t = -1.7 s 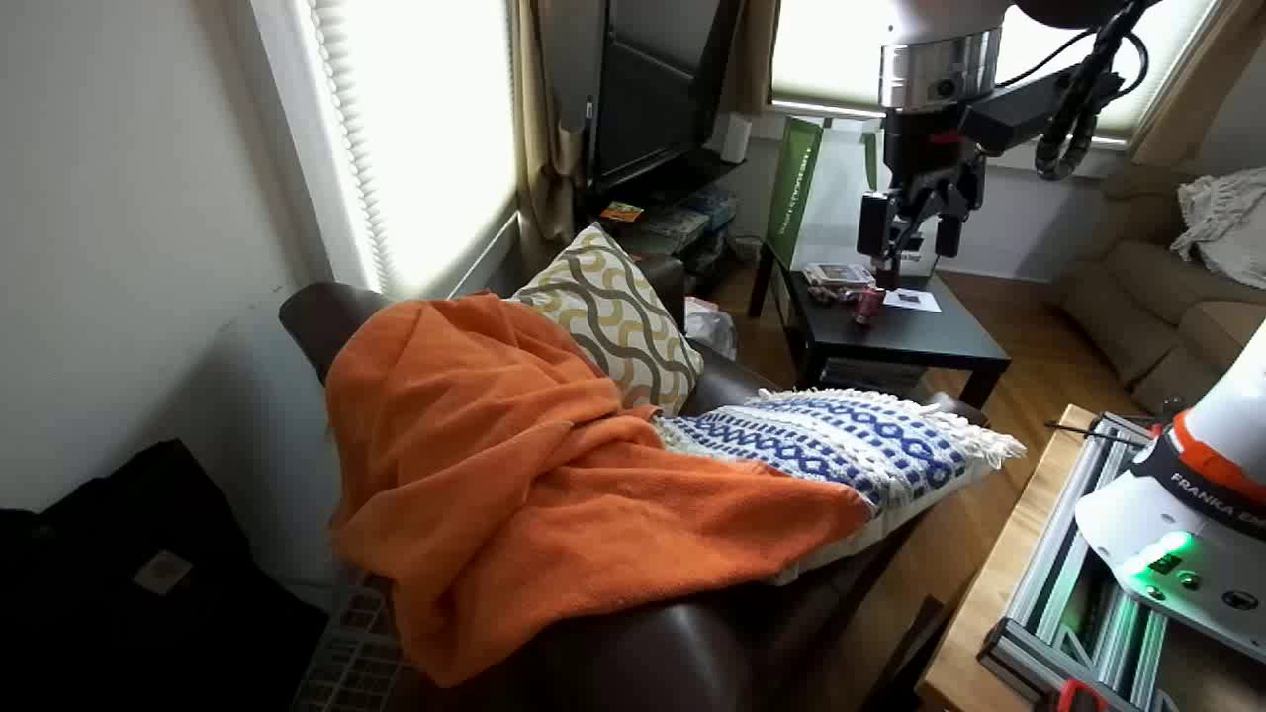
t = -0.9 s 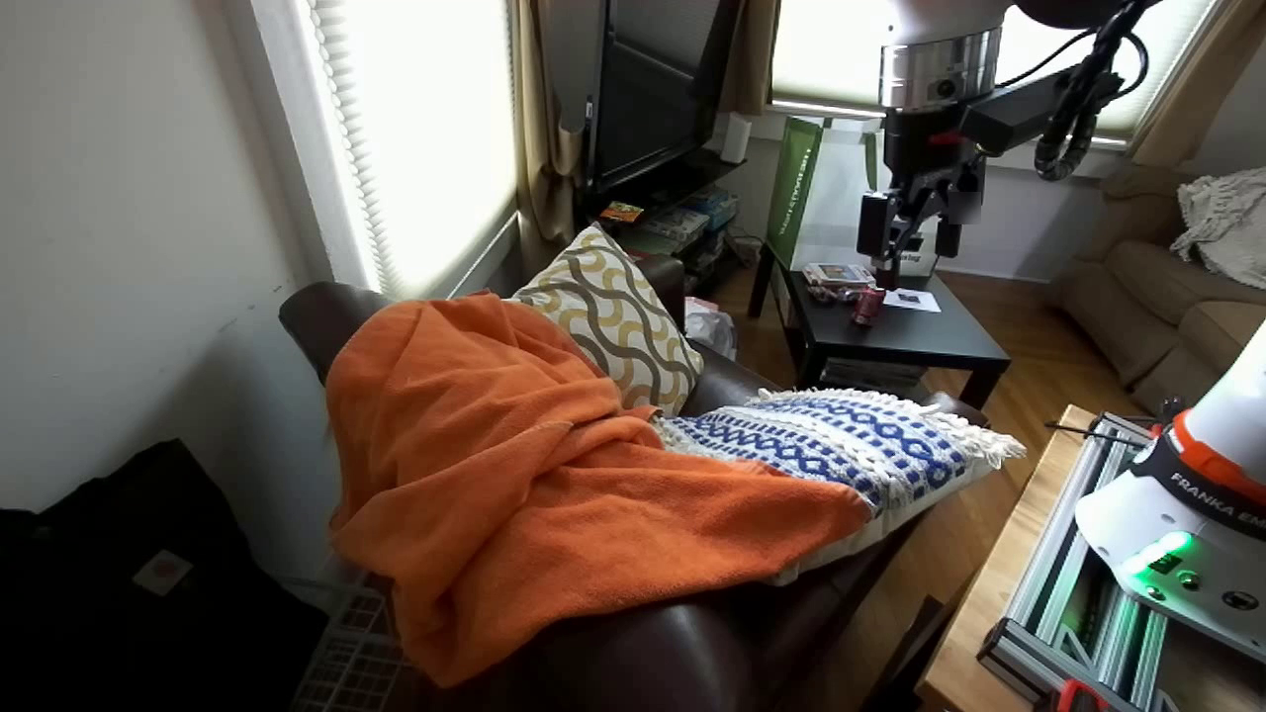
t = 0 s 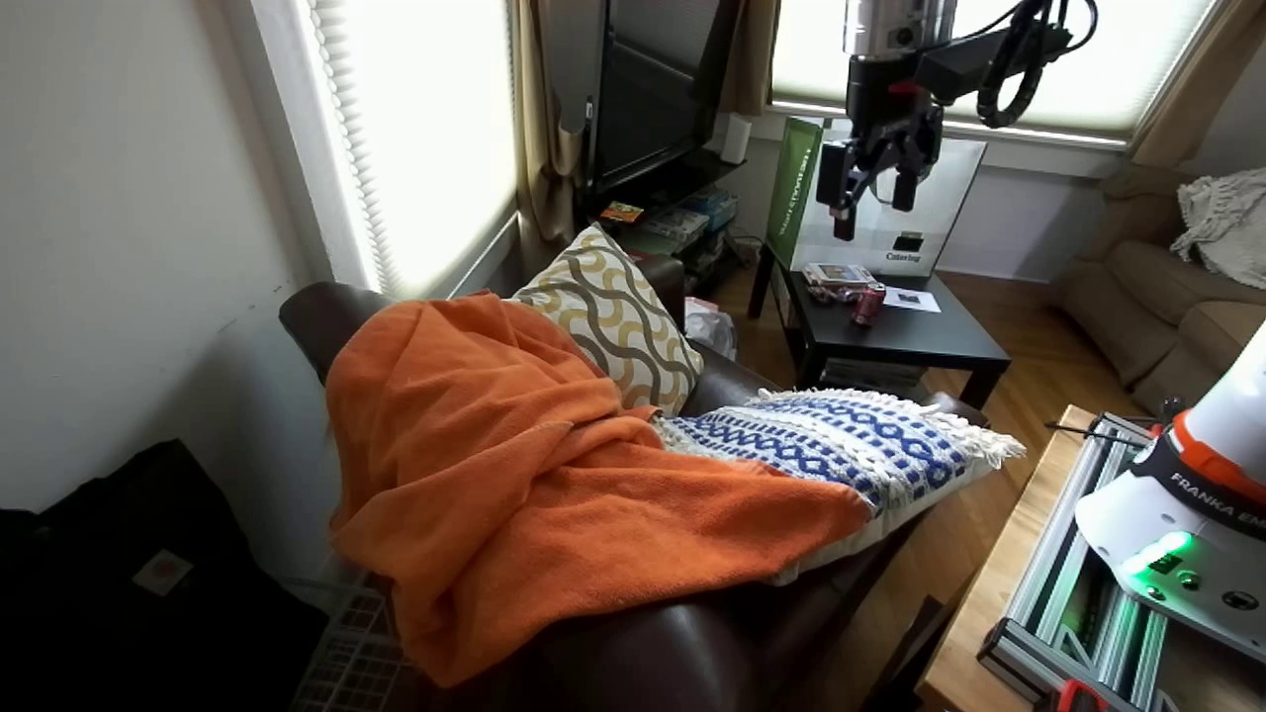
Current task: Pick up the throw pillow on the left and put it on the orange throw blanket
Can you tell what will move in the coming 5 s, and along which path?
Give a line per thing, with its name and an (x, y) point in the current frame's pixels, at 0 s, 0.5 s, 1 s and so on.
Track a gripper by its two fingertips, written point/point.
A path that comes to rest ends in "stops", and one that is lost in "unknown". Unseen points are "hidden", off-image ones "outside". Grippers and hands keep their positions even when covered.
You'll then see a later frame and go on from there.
gripper: (901, 209)/(847, 238) (806, 188)/(755, 203) (750, 202)/(700, 209) (747, 199)/(697, 206) (728, 196)/(678, 201) (658, 216)/(605, 213) (621, 256)/(572, 247) (604, 286)/(558, 274) (592, 312)/(548, 299) (577, 317)/(556, 311) (569, 310)/(568, 310)

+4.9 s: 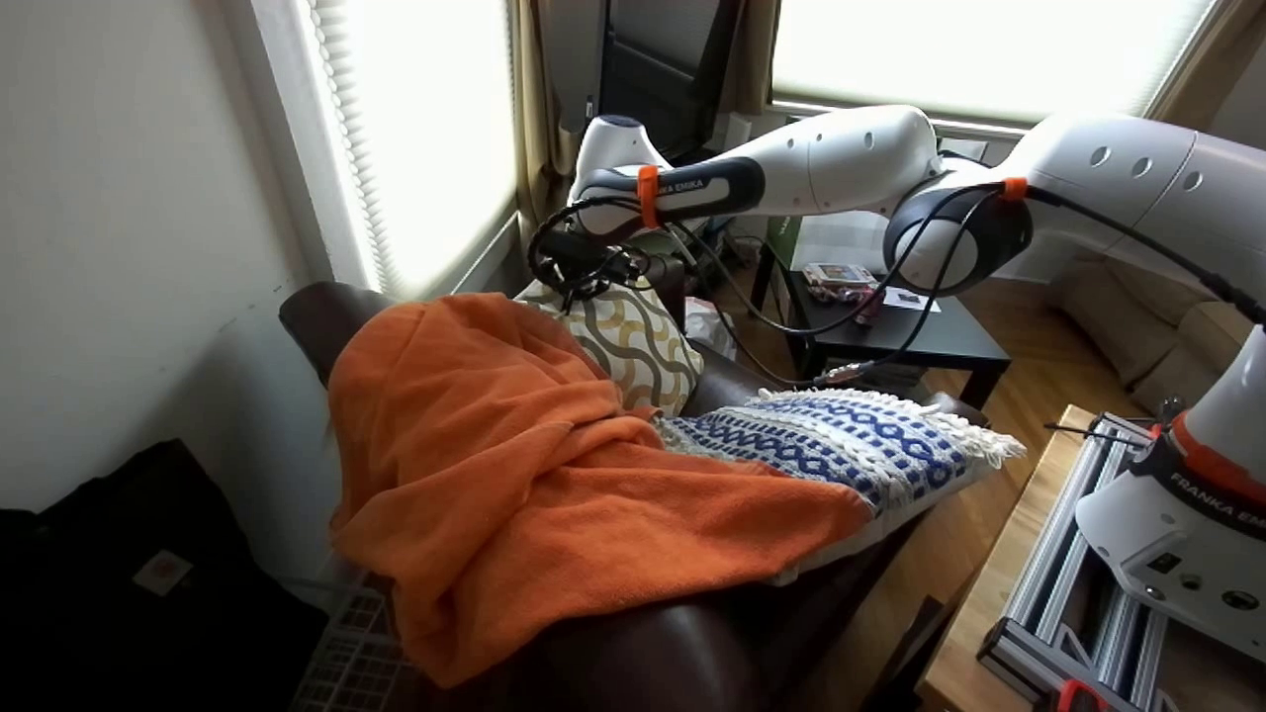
wavy-patterned throw pillow: (603, 348) (610, 316) (617, 284) (617, 234) (601, 222) (588, 236) (596, 242) (579, 238) (578, 260) (577, 296) (576, 341)
gripper: (568, 311)/(567, 310) (579, 276)/(578, 276) (604, 214)/(603, 213) (623, 140)/(621, 140) (608, 119)/(607, 118) (586, 111)/(585, 111) (589, 114)/(588, 114) (592, 123)/(591, 124) (595, 142)/(594, 142) (589, 197)/(588, 197) (575, 261)/(575, 261)

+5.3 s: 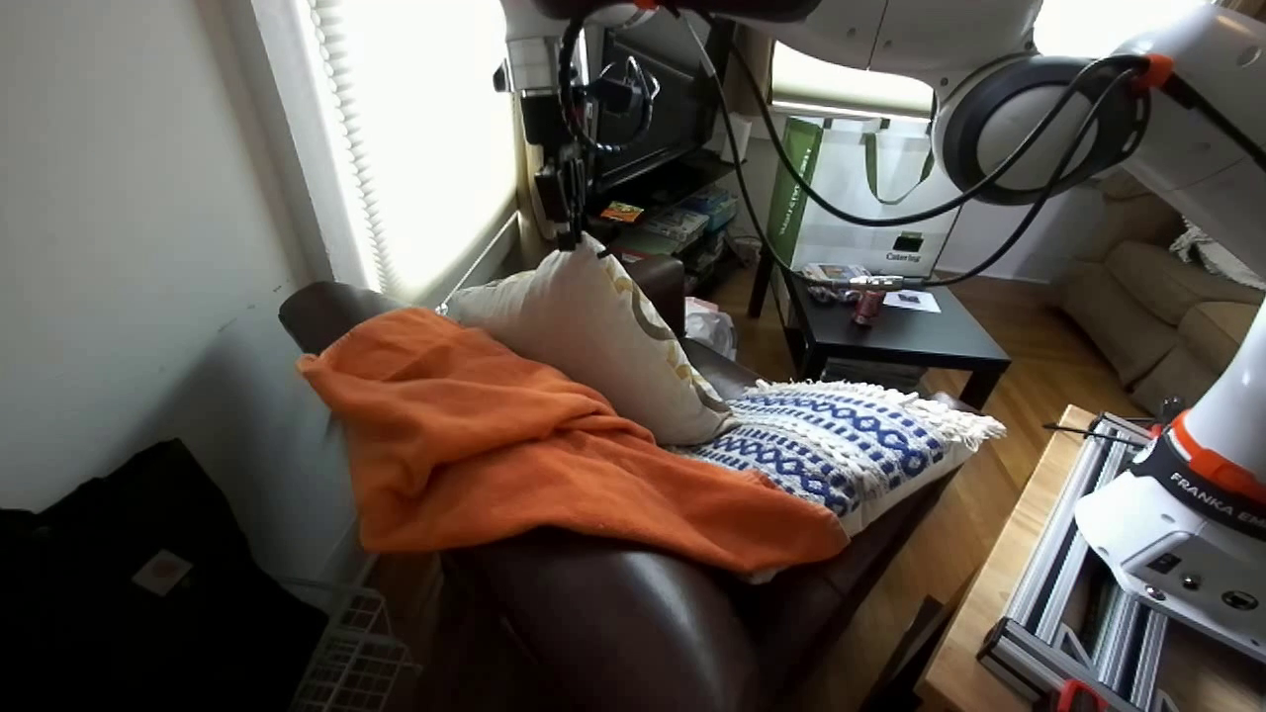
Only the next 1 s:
gripper: (576, 244)/(570, 251) (604, 154)/(579, 163) (629, 91)/(592, 102)

